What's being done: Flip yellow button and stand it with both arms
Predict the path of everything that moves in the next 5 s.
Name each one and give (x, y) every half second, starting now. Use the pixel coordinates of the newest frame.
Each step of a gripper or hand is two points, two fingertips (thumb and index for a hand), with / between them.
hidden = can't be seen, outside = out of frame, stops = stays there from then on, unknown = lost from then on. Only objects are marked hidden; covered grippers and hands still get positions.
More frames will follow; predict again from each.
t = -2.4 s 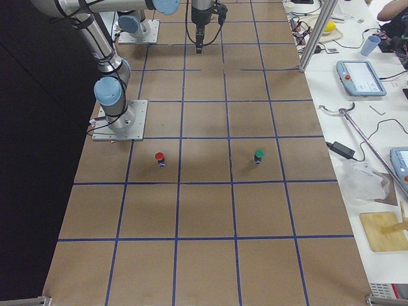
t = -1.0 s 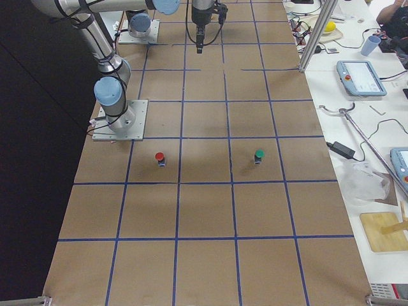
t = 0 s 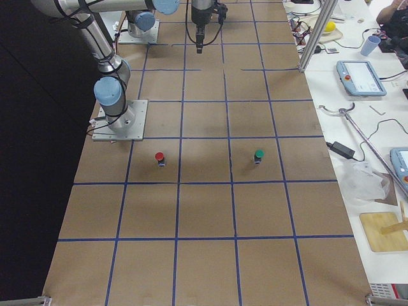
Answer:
yellow button: hidden hidden (215, 21) (223, 26) (228, 23) (228, 8) hidden hidden hidden hidden hidden
left gripper: (200, 54)/(200, 50) (200, 54)/(200, 50) (200, 54)/(200, 50) (199, 54)/(199, 50) (198, 48)/(197, 45) (197, 35)/(193, 32) (200, 23)/(197, 19) (204, 10)/(200, 6) (206, 11)/(203, 6) stops
right gripper: outside outside (214, 20)/(217, 19) (221, 25)/(225, 24) (225, 22)/(229, 20) (225, 9)/(228, 7) outside outside outside outside outside

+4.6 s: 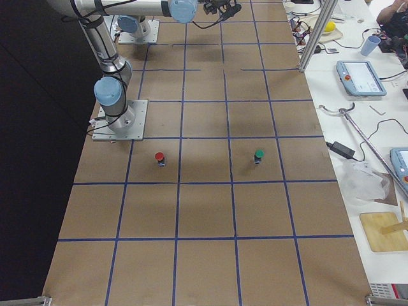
yellow button: hidden hidden hidden hidden hidden hidden hidden (212, 87) (213, 106) (213, 126) (210, 135)
left gripper: (208, 13)/(205, 8) (208, 11)/(206, 8) (209, 11)/(207, 8) (211, 14)/(209, 11) (214, 17)/(211, 14) (216, 27)/(213, 24) (216, 56)/(213, 53) (216, 85)/(212, 81) (217, 106)/(213, 103) (218, 125)/(213, 123) (214, 136)/(209, 134)
human hand: outside outside outside outside outside outside outside (362, 6)/(357, 6) (359, 6)/(354, 5) (356, 6)/(351, 3) (353, 5)/(347, 3)

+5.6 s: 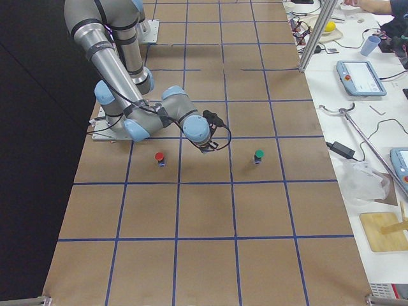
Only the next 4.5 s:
left gripper: (209, 149)/(203, 147) (210, 151)/(204, 150) (210, 153)/(204, 153) (211, 154)/(203, 153) (213, 152)/(204, 151) (219, 143)/(213, 141) (224, 130)/(220, 128) (216, 99)/(211, 99) (210, 83)/(206, 81) (204, 67)/(200, 63)
human hand: (349, 4)/(343, 4) (350, 5)/(345, 4) (351, 5)/(346, 4) (352, 7)/(346, 7) (353, 9)/(347, 10) (352, 12)/(346, 13) (351, 15)/(345, 17) (352, 16)/(347, 17) (356, 17)/(350, 18) (360, 17)/(354, 18)

